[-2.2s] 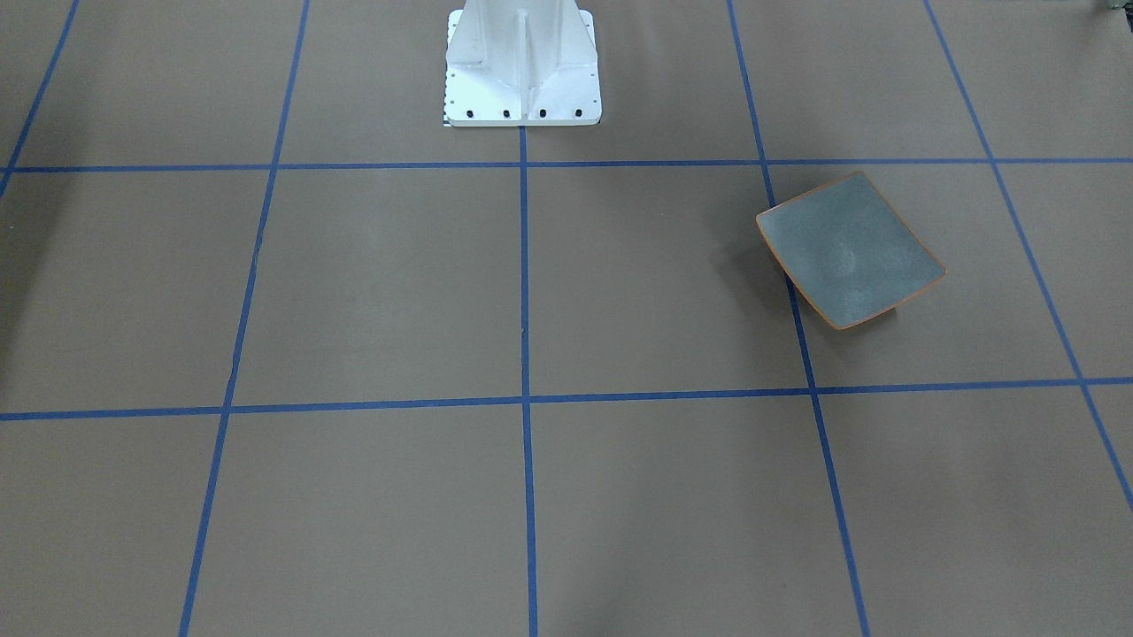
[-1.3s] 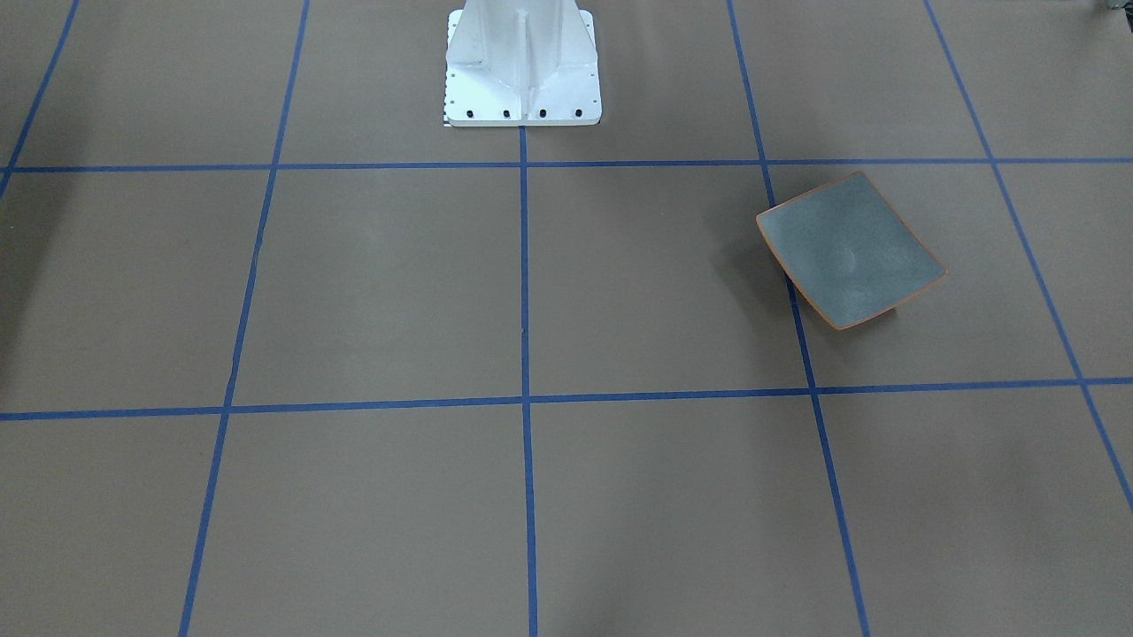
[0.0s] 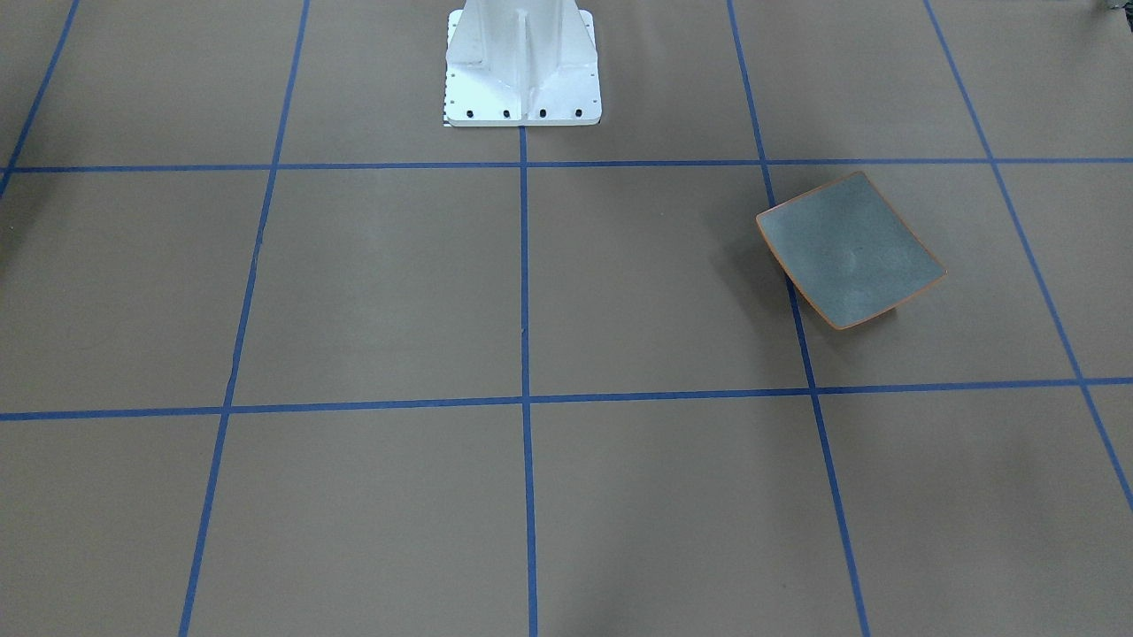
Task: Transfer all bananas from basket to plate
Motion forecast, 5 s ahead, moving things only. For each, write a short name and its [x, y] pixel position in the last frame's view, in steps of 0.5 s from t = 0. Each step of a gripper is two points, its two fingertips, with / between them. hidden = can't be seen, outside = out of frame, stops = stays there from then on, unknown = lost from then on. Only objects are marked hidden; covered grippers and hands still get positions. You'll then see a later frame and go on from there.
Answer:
yellow banana: hidden hidden hidden hidden hidden hidden hidden hidden [225, 318] [309, 285] [430, 235]
robot's left gripper: outside outside outside outside outside outside outside outside outside/[1074, 342] [937, 347]/[888, 341] [755, 300]/[712, 297]
robot's right gripper: outside outside outside outside outside outside outside outside [159, 322]/[124, 325] [347, 251]/[317, 257] [457, 198]/[428, 209]

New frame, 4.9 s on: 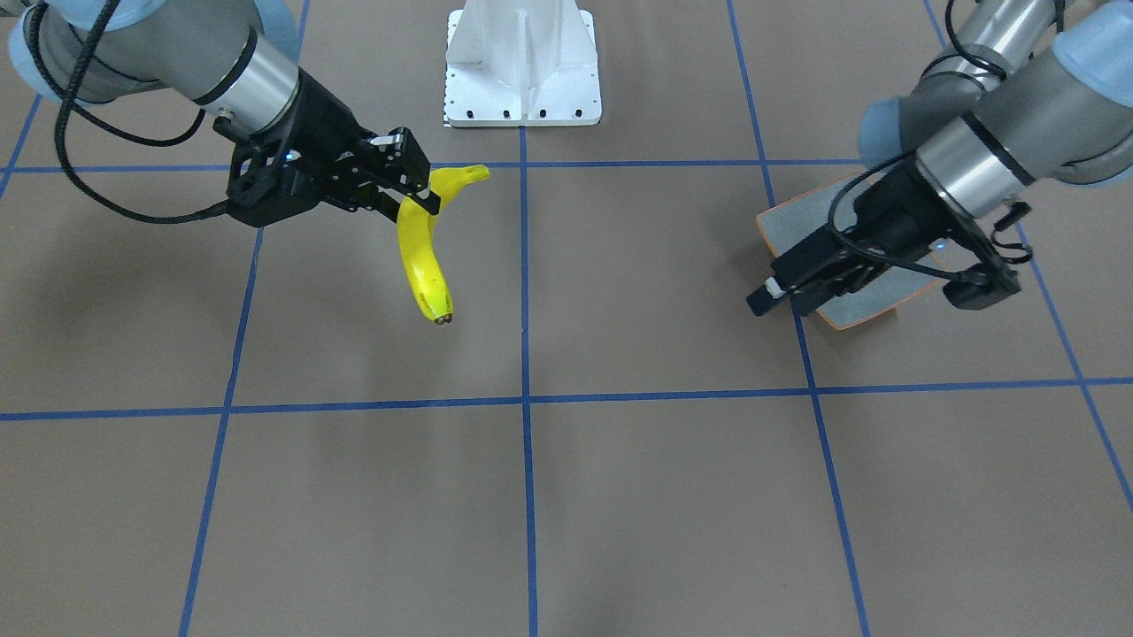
yellow banana: [423, 239] [460, 219] [496, 198] [517, 187] [521, 185] [525, 183] [528, 182] [528, 182] [541, 187] [625, 216] [745, 233]
robot's left gripper: [794, 309]/[752, 307] [633, 265]/[587, 257] [596, 244]/[548, 234] [576, 231]/[527, 220] [560, 222]/[511, 210] [550, 219]/[505, 209] [537, 221]/[507, 214] [534, 221]/[509, 215] [540, 225]/[515, 220] [617, 257]/[595, 258] [802, 285]/[782, 288]
robot's right gripper: [440, 208]/[411, 218] [505, 166]/[476, 180] [521, 158]/[492, 173] [525, 156]/[496, 170] [530, 155]/[502, 169] [532, 153]/[503, 168] [534, 151]/[505, 166] [535, 152]/[505, 167] [540, 142]/[481, 171] [471, 159]/[411, 186] [357, 219]/[299, 239]

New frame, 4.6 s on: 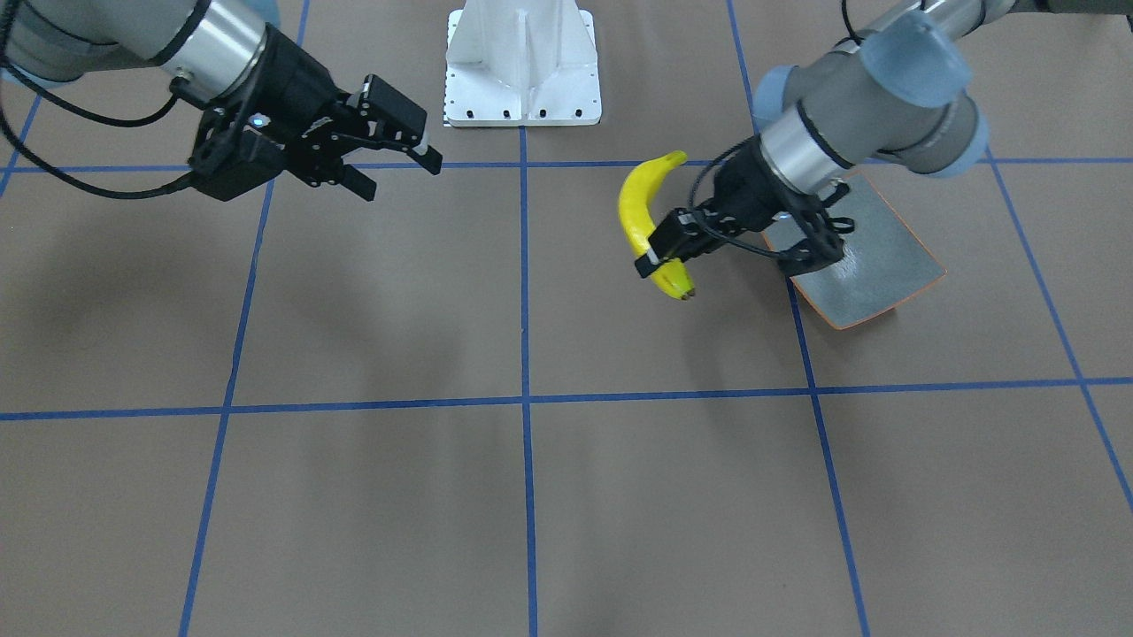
yellow banana: [646, 223] [778, 237] [851, 234] [861, 234] [843, 250] stops
robot's left gripper: [663, 268]/[641, 270] [833, 285]/[813, 288] [880, 269]/[861, 272] [878, 262]/[857, 266] [889, 257]/[850, 263] [908, 266]/[866, 269] [963, 297]/[909, 296] [962, 303]/[904, 300] [945, 303]/[887, 300] [916, 307]/[857, 304] [911, 309]/[852, 305]
robot's right gripper: [438, 172]/[378, 196] [340, 233]/[281, 252] [305, 266]/[245, 282] [299, 277]/[239, 291] [281, 294]/[220, 308] [192, 354]/[127, 367] [10, 372]/outside outside outside outside outside

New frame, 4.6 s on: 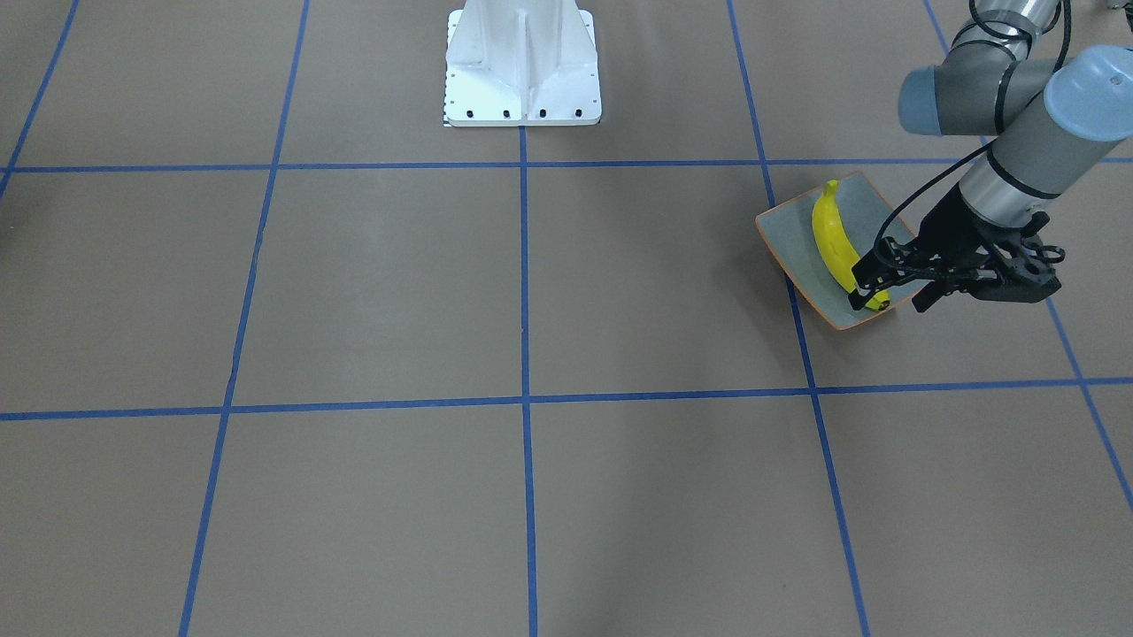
yellow banana: hidden hidden hidden hidden hidden hidden hidden [209, 364] [395, 303] [487, 247] [516, 227]
robot's left gripper: [914, 308]/[855, 305] [911, 309]/[852, 306] [911, 310]/[852, 306] [912, 309]/[853, 305] [912, 310]/[853, 306] [909, 312]/[850, 309] [891, 318]/[833, 314] [804, 305]/[751, 301] [722, 268]/[671, 258] [646, 211]/[591, 188] [592, 180]/[536, 149]
robot's right gripper: outside outside outside outside outside outside outside [236, 385]/[209, 385] [436, 306]/[407, 311] [510, 255]/[482, 265] [526, 242]/[497, 254]

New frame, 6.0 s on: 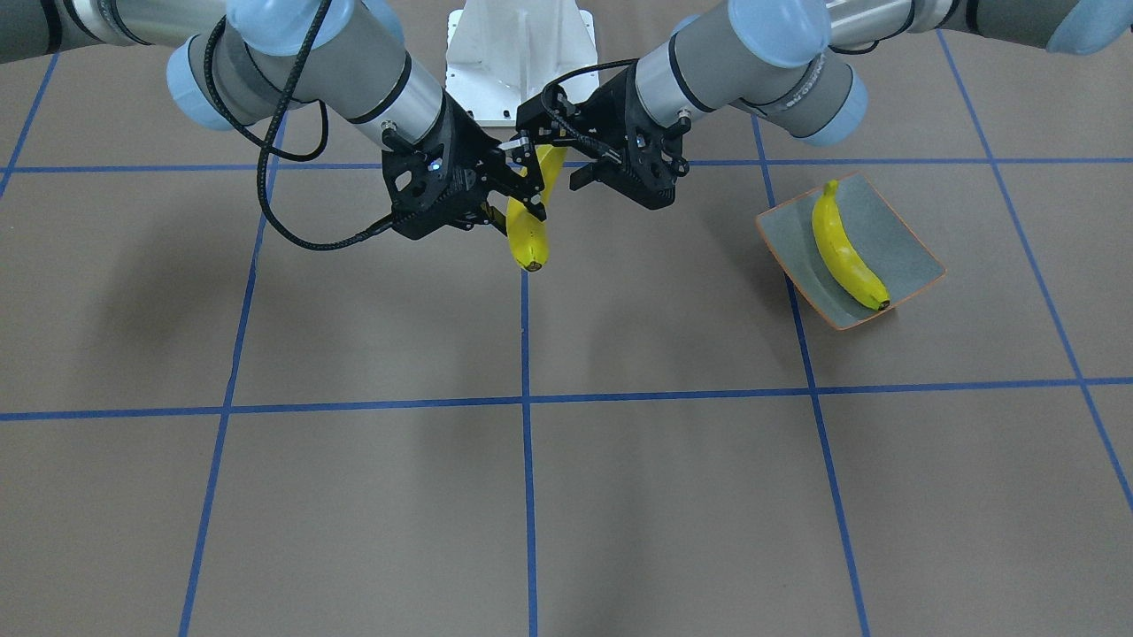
yellow banana: [533, 209] [533, 208] [538, 210] [554, 218] [570, 227] [675, 246] [789, 264] [800, 251] [812, 250] [824, 253] [834, 255]
robot's left gripper: [569, 183]/[514, 152] [558, 184]/[520, 164] [552, 182]/[529, 170] [555, 184]/[532, 172] [575, 193]/[552, 183] [680, 220]/[660, 216] [778, 233]/[761, 238] [786, 223]/[770, 230] [809, 208]/[792, 215] [836, 209]/[799, 223] [870, 215]/[825, 226]
robot's right gripper: [543, 215]/[516, 230] [544, 213]/[517, 228] [546, 211]/[519, 227] [558, 199]/[500, 231] [541, 204]/[477, 237] [454, 233]/[389, 261] [411, 260]/[347, 282] [397, 271]/[333, 290] [392, 273]/[329, 291] [376, 283]/[313, 300] [236, 330]/[167, 348]

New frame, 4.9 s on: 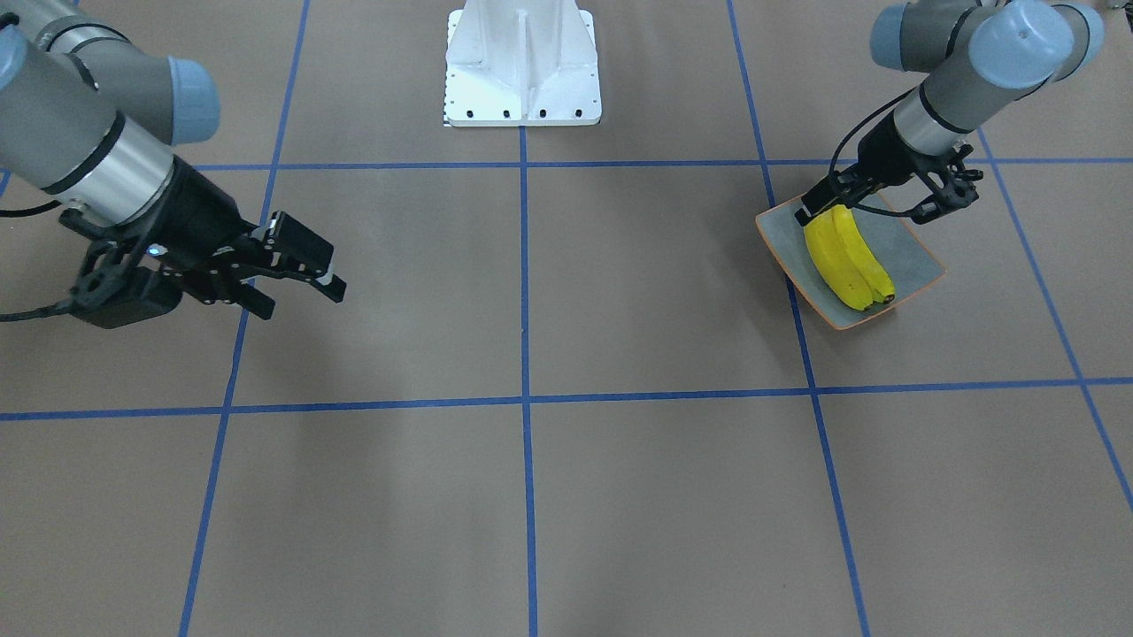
robot's left gripper: [859, 210]/[815, 223] [909, 238]/[853, 247] [890, 247]/[830, 254] [865, 246]/[804, 251] [859, 249]/[798, 253] [855, 250]/[794, 254] [854, 250]/[793, 254] [851, 249]/[790, 253] [850, 249]/[789, 252] [843, 247]/[782, 250] [837, 246]/[776, 248]
robot's right gripper: [273, 320]/[207, 337] [65, 343]/outside outside outside outside outside outside outside outside outside outside

